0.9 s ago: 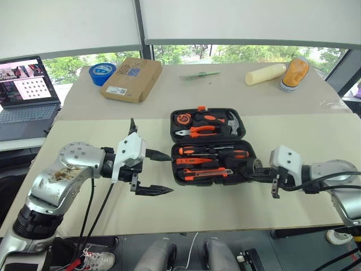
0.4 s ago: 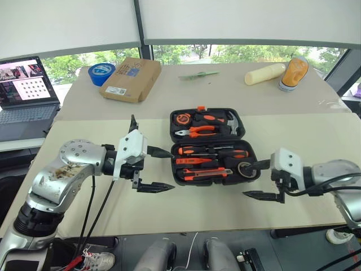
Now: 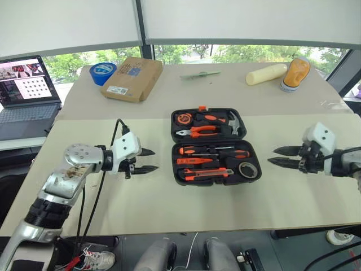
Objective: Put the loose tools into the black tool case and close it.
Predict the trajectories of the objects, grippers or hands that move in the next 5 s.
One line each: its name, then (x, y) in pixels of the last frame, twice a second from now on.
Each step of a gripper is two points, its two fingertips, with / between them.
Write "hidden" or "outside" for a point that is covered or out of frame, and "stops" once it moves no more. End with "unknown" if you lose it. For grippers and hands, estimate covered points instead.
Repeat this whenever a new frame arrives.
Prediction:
black tape roll: (247, 170) (247, 170) (246, 178) (246, 193) (246, 208) (246, 208) (246, 208) (246, 208) (240, 167) (237, 178) (235, 183)
black tool case with orange latch: (212, 147) (212, 147) (210, 153) (208, 167) (206, 180) (206, 180) (206, 180) (206, 180) (205, 135) (205, 150) (206, 169)
left gripper: (156, 154)/(159, 168) (169, 158)/(169, 159) (166, 164)/(166, 167) (162, 178)/(162, 181) (156, 191)/(156, 196) (140, 135)/(155, 138) (153, 141)/(158, 145) (160, 145)/(160, 148) (162, 108)/(162, 111) (157, 130)/(158, 134) (153, 154)/(158, 162)
right gripper: (273, 151)/(267, 160) (252, 146)/(252, 148) (254, 161)/(255, 165) (257, 173)/(256, 177) (260, 183)/(258, 189) (252, 134)/(237, 144) (242, 138)/(236, 144) (236, 139)/(235, 143) (243, 106)/(243, 109) (250, 127)/(249, 130) (252, 178)/(248, 188)

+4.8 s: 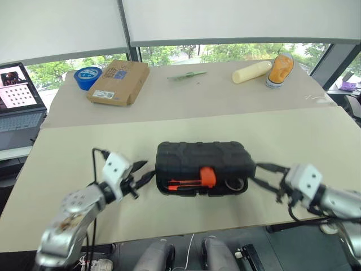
black tool case with orange latch: (204, 168) (209, 171) (207, 168) (207, 165) (208, 165) (208, 165) (206, 164) (204, 162) (203, 161) (202, 161) (200, 160)
left gripper: (148, 161)/(156, 171) (160, 144)/(163, 149) (169, 147)/(169, 149) (196, 152)/(196, 154) (213, 157)/(213, 160) (213, 161)/(213, 164) (215, 162)/(214, 165) (218, 164)/(217, 166) (216, 163)/(216, 166) (215, 162)/(214, 165) (197, 159)/(196, 167)
right gripper: (256, 164)/(250, 177) (246, 199)/(244, 205) (237, 189)/(237, 191) (247, 172)/(246, 174) (243, 180)/(242, 182) (231, 184)/(230, 187) (226, 177)/(226, 180) (225, 168)/(226, 171) (228, 168)/(228, 171) (231, 168)/(231, 171) (239, 167)/(238, 176)

